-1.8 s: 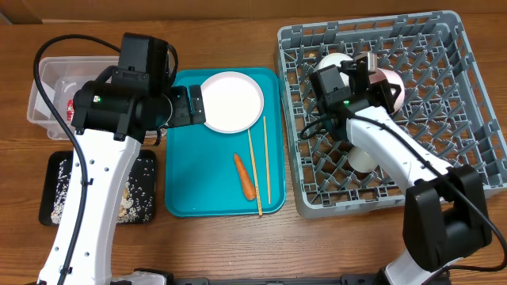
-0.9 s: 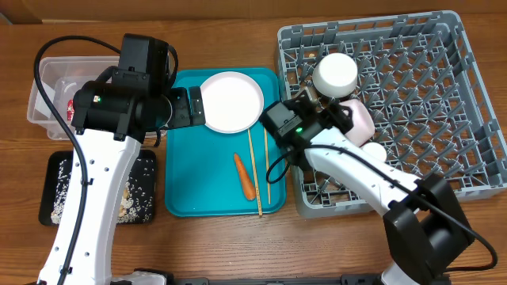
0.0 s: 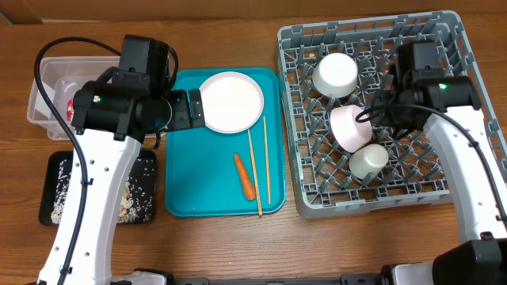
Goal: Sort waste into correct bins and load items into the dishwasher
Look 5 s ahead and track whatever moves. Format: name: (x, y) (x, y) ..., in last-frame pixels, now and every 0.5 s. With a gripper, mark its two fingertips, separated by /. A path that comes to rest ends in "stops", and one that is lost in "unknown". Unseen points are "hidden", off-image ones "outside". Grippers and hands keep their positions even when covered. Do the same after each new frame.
orange carrot: (245, 177) (245, 177) (245, 177) (245, 177) (245, 177) (245, 177) (245, 178) (245, 178) (237, 175) (196, 154) (155, 133)
wooden chopstick: (254, 172) (254, 172) (254, 172) (254, 172) (254, 172) (254, 172) (259, 172) (263, 171) stops
left gripper: (198, 92)/(201, 124) (198, 93)/(201, 125) (197, 98)/(200, 131) (206, 101)/(209, 131) (219, 111)/(221, 139) (238, 136)/(239, 161) (242, 150)/(238, 168) (246, 163)/(238, 174) (241, 170)/(229, 176) (201, 148)/(189, 156) (161, 127)/(150, 137)
right gripper: (372, 107)/(377, 120) (345, 116)/(345, 133) (336, 107)/(338, 129) (330, 112)/(334, 132) (328, 115)/(333, 134) (326, 119)/(332, 135) stops

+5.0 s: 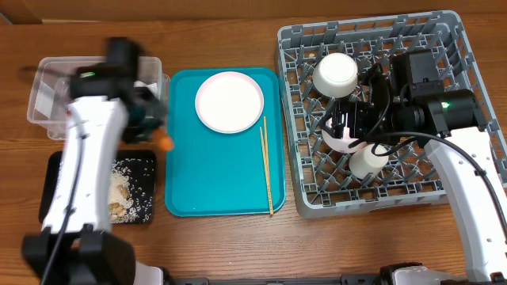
orange carrot: (155, 133) (105, 162) (105, 166) (113, 170) (113, 162) stops
left gripper: (161, 127)/(150, 137) (104, 155)/(98, 165) (104, 162)/(100, 172) (106, 160)/(100, 175) (101, 130)/(80, 164) (114, 120)/(79, 161) stops
right gripper: (326, 119)/(333, 135) (326, 119)/(333, 135) (326, 119)/(333, 135) (326, 119)/(333, 135) (326, 119)/(333, 135) (325, 117)/(332, 134) (320, 106)/(327, 125) (298, 105)/(308, 119) (271, 106)/(286, 113) (245, 107)/(264, 106) (238, 109)/(256, 106)

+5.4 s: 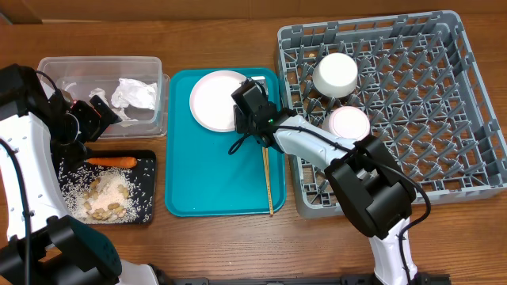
pale pink plate: (223, 101) (223, 101) (222, 101) (219, 107) (228, 81) (313, 71) (404, 84) (409, 99) (403, 102) stops
right gripper: (242, 109)/(253, 105) (242, 108)/(251, 105) (242, 109)/(250, 106) (244, 106)/(252, 103) (254, 82)/(262, 79) (326, 65)/(334, 64) (406, 66)/(414, 67) (405, 73)/(414, 75) (399, 74)/(407, 77) (386, 73)/(401, 76) (337, 84)/(359, 82)

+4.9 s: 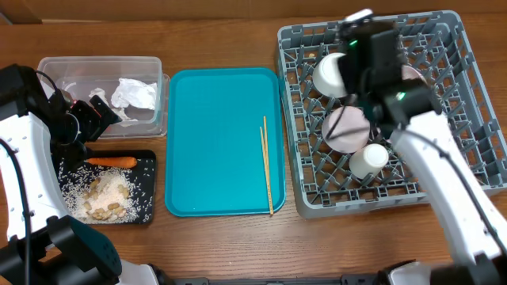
wooden chopstick: (266, 171) (266, 171) (266, 171) (266, 171) (266, 171) (266, 171) (266, 171) (266, 170) (271, 146) (280, 123) (297, 107)
right gripper: (360, 67)/(382, 67) (246, 150)/(270, 143) (251, 162)/(274, 157) (256, 159)/(276, 156) (258, 158)/(275, 156) (261, 161)/(270, 159) (262, 161)/(269, 160) (262, 161)/(268, 160) (267, 137)/(273, 136) (276, 114)/(282, 113) (293, 100)/(299, 99)

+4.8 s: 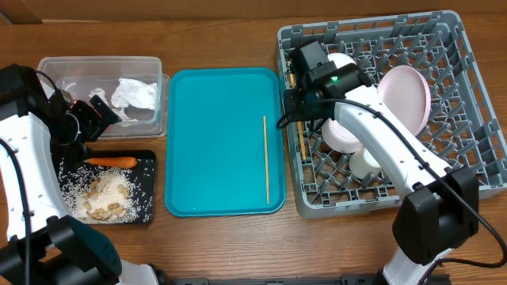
wooden chopstick: (266, 160) (266, 160) (266, 160) (266, 160) (266, 160) (263, 157) (260, 154) (266, 144) (306, 111) (308, 107) (303, 113)
right gripper: (294, 103)/(299, 102) (292, 100)/(299, 98) (291, 101)/(300, 100) (276, 105)/(292, 103) (260, 128)/(277, 127) (255, 132)/(269, 131) (253, 130)/(263, 129) (260, 121)/(266, 121) (301, 87)/(307, 86) (303, 85)/(308, 85) (297, 89)/(307, 88)

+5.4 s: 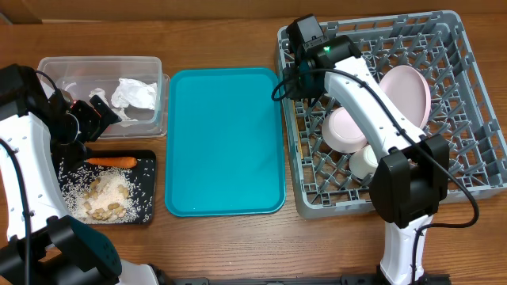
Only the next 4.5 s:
right gripper: (294, 89)/(310, 87) (286, 77)/(316, 74) (285, 76)/(316, 74) (316, 53)/(327, 75) (343, 65)/(353, 91) (366, 101)/(389, 117) (389, 137)/(425, 142) (391, 153)/(433, 154) (379, 156)/(422, 157) (367, 158)/(410, 159)

